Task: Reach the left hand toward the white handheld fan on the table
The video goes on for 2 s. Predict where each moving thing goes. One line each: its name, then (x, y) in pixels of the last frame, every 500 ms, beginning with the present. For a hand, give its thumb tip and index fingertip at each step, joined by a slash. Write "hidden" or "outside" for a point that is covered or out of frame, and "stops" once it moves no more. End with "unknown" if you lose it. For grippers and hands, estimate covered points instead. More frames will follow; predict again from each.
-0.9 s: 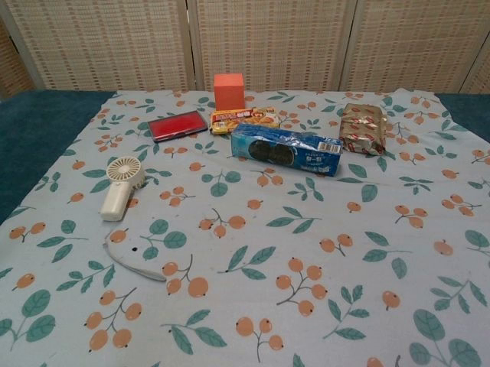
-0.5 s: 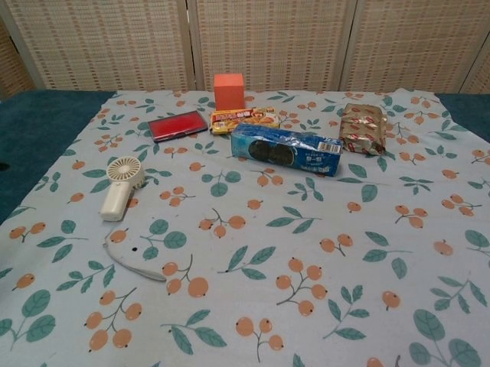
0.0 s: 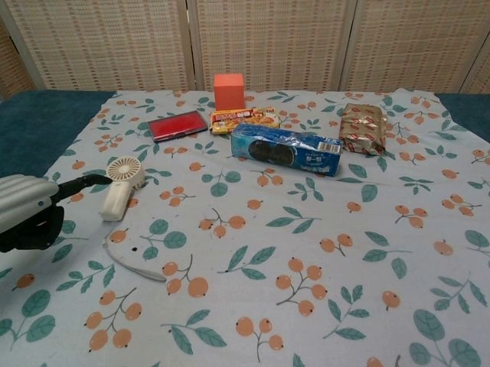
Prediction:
left robot hand: (60, 211)/(112, 181) (75, 204)/(119, 177) (77, 208)/(121, 181) (79, 213)/(122, 184) (70, 188)/(118, 157)

